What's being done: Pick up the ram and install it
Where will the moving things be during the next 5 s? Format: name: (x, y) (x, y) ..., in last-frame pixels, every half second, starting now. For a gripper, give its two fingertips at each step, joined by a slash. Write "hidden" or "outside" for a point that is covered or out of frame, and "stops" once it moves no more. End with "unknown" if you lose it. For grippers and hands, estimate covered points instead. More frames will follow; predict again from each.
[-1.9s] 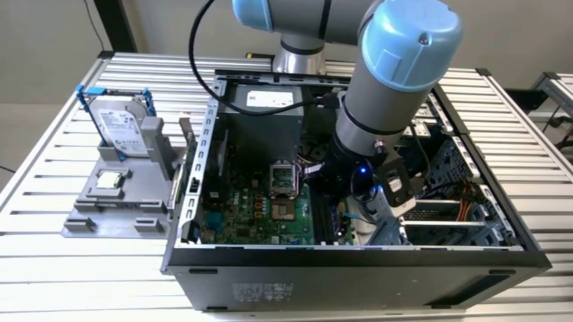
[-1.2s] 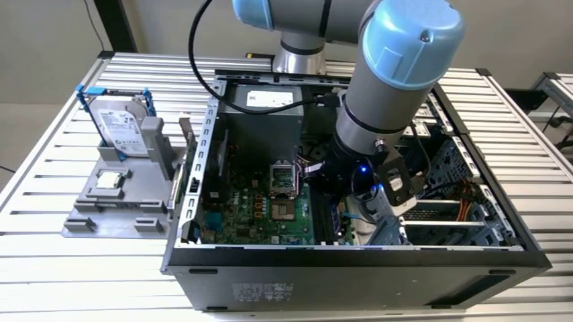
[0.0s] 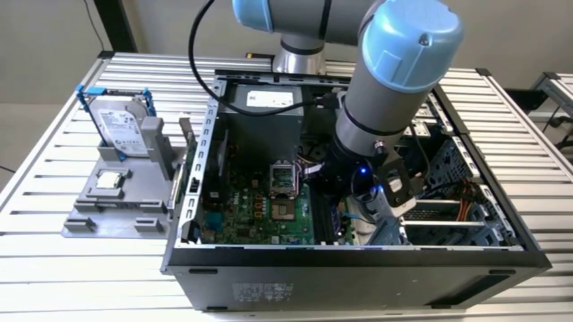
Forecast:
gripper: (332, 202)/(332, 202) (333, 202)/(333, 202) (333, 202)/(333, 202) (333, 202)/(333, 202) (333, 203)/(333, 203) (332, 204)/(332, 204) (332, 204)/(332, 204) (332, 204)/(332, 204) (332, 204)/(332, 204) (358, 201)/(309, 199) (359, 201)/(310, 198)

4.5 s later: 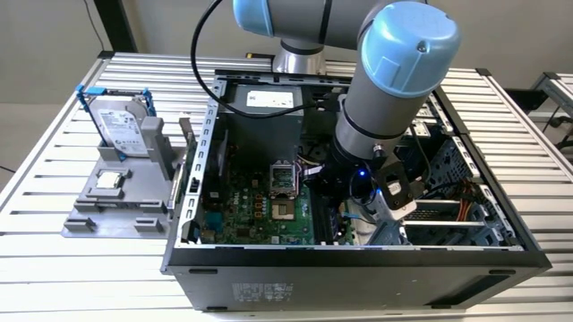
gripper: (358, 201)/(309, 199) (359, 201)/(310, 198) (362, 194)/(311, 191) (366, 185)/(313, 183) (367, 182)/(314, 179) (339, 185)/(339, 185) stops

